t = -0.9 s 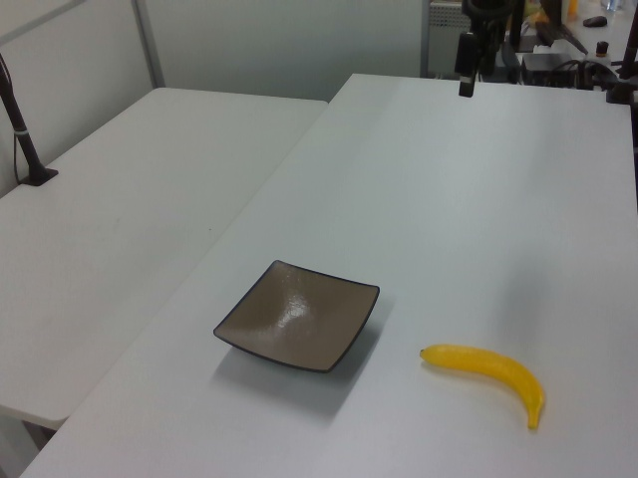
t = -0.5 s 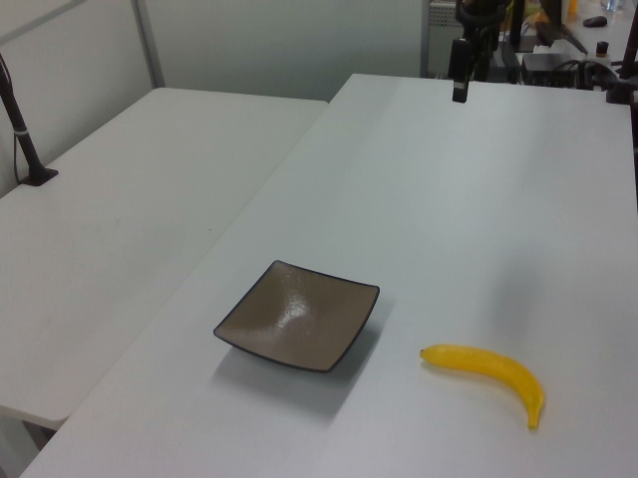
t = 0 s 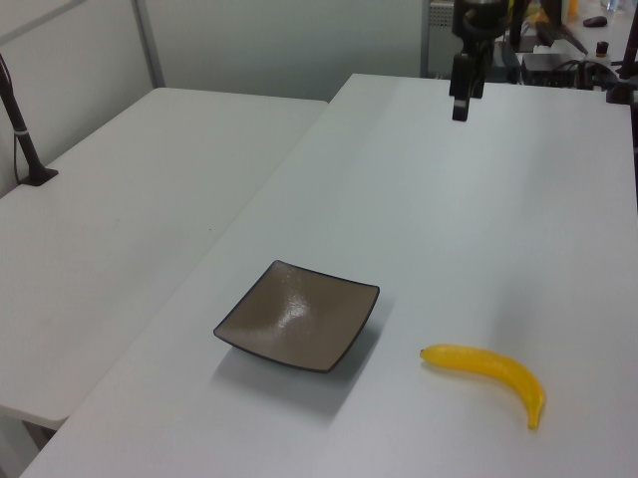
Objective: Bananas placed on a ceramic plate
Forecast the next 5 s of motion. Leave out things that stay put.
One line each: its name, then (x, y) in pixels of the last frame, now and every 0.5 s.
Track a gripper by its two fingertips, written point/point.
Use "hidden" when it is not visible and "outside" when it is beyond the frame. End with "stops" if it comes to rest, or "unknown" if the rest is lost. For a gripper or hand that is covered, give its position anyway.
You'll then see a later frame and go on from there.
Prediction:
yellow banana: (493, 369) (493, 369) (493, 369) (493, 369) (493, 369) (493, 369) (496, 369) (494, 365) (482, 293) (464, 212) (407, 201)
gripper: (475, 97)/(459, 117) (491, 174)/(489, 204) (490, 252)/(482, 287) (486, 289)/(477, 324) (478, 324)/(468, 358) (481, 338)/(475, 366) (482, 350)/(478, 369) (482, 356)/(480, 371) (463, 286)/(463, 300) (451, 191)/(452, 202) (400, 188)/(399, 198)

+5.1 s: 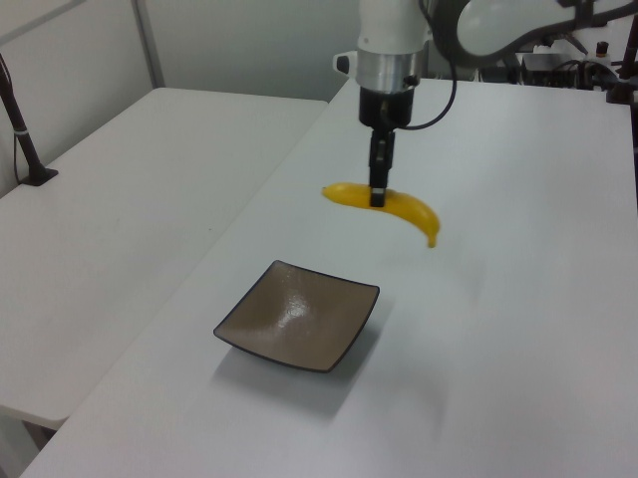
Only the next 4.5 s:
yellow banana: (389, 204) (332, 243) (312, 272) (298, 288) (294, 293) (295, 296) (293, 305) stops
gripper: (380, 195)/(379, 205) (326, 230)/(323, 239) (305, 262)/(301, 272) (294, 277)/(288, 286) (291, 282)/(284, 290) (292, 285)/(286, 294) (296, 279)/(284, 296) (300, 251)/(283, 272) (396, 141)/(376, 161) (483, 88)/(461, 108)

